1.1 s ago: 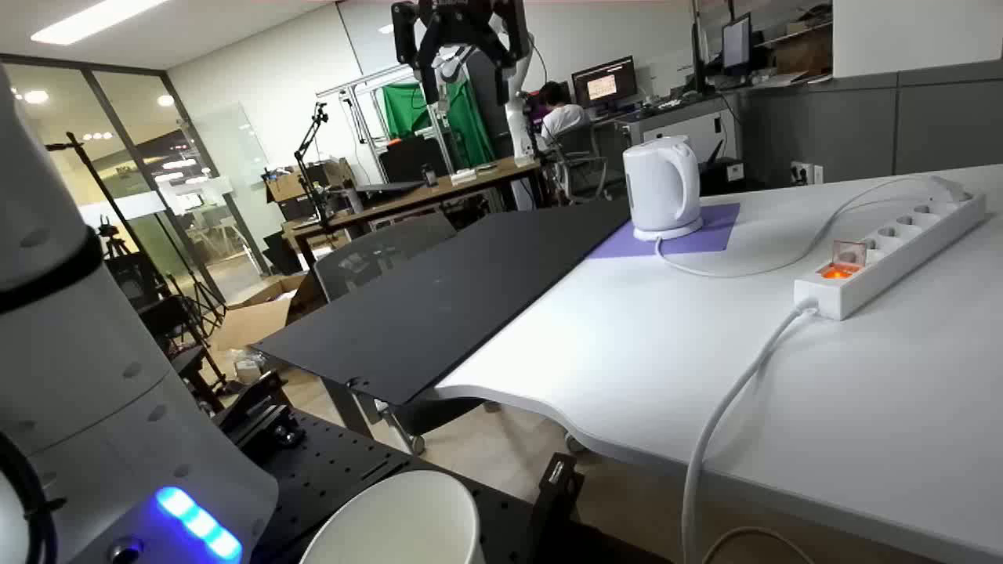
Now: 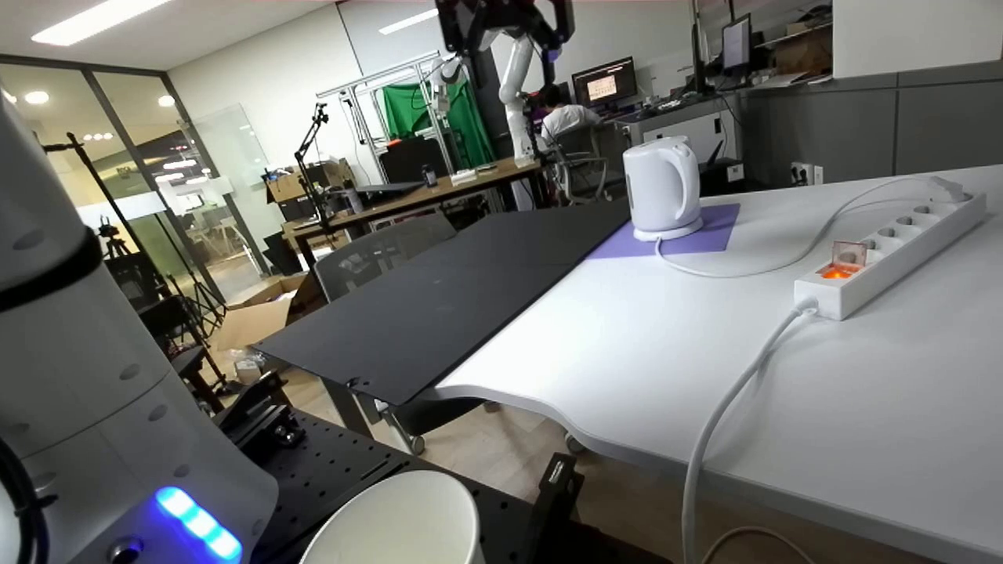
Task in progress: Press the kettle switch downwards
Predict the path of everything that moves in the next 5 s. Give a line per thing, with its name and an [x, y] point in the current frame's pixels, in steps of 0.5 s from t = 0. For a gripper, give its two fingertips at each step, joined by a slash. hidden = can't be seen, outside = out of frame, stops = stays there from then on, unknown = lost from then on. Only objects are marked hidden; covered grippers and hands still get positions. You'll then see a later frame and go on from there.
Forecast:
gripper: [551, 80]/[489, 84] [637, 93]/[607, 95] [674, 121]/[673, 121] [699, 134]/[698, 134] [699, 134]/[698, 134] [691, 137]/[691, 137] [687, 141]/[686, 141] [686, 142]/[686, 142] [686, 148]/[685, 148] [694, 149]/[693, 149] [692, 128]/[692, 128]

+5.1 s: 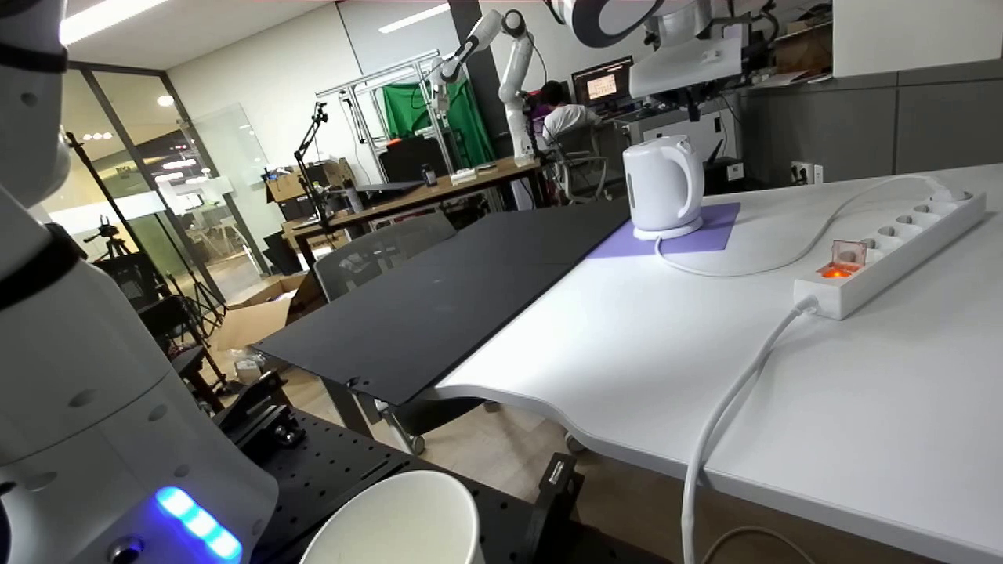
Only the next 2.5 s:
gripper: [697, 117]/[696, 117] [716, 92]/[715, 93] [684, 103]/[683, 103] [684, 106]/[664, 111] [698, 99]/[648, 109] [704, 94]/[645, 107]

